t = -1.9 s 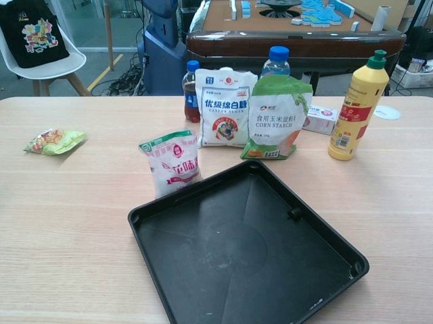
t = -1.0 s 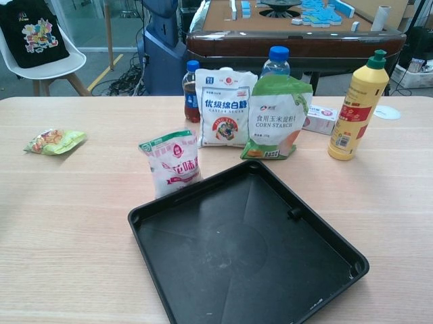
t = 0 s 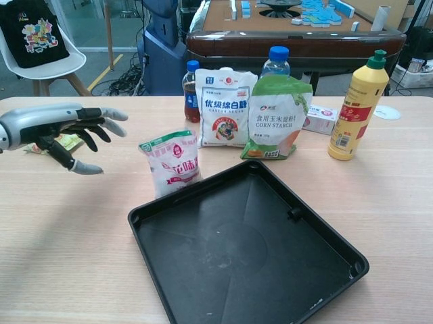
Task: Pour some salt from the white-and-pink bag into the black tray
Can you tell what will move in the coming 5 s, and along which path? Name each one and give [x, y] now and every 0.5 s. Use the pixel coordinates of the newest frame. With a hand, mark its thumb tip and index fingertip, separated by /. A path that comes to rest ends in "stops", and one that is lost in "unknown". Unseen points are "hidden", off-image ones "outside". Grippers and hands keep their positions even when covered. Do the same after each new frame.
white-and-pink salt bag: [173, 164] [173, 164] [173, 164] [175, 165] [174, 161] [166, 151] [151, 141] [161, 154] [168, 167] [163, 180] [155, 188]
five-fingered robot hand: [102, 171]/[127, 117] [141, 177]/[162, 128] [170, 181]/[184, 135] [180, 185]/[188, 143] [185, 177]/[188, 139] [179, 164]/[180, 128] [163, 156]/[170, 120] [165, 168]/[183, 139] [166, 176]/[190, 151] [162, 184]/[190, 163] [156, 189]/[187, 171]

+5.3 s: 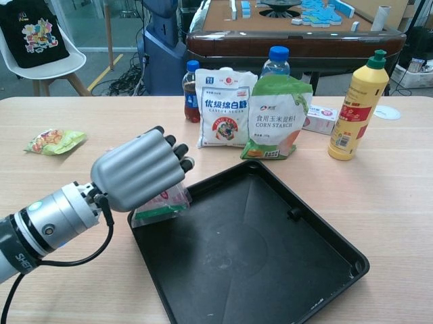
white-and-pink salt bag: [150, 187] [142, 187] [136, 187] [141, 186] [152, 174] [150, 163] [150, 161] [156, 167] [162, 173] [165, 178] [165, 178]
five-fingered robot hand: [152, 189]/[184, 171] [145, 190]/[178, 177] [139, 191]/[173, 179] [142, 191]/[173, 172] [153, 184]/[176, 153] [159, 176]/[169, 140] [164, 174]/[167, 137] [168, 180]/[176, 141] [172, 183]/[185, 140] [171, 183]/[188, 134] [168, 178]/[187, 128]

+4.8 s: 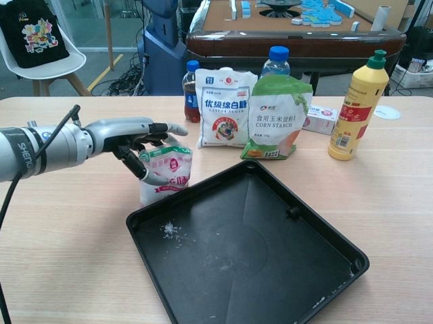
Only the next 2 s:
five-fingered robot hand: [168, 181]/[187, 133] [161, 161]/[179, 109] [130, 120]/[142, 65] [58, 85]/[59, 26] outside

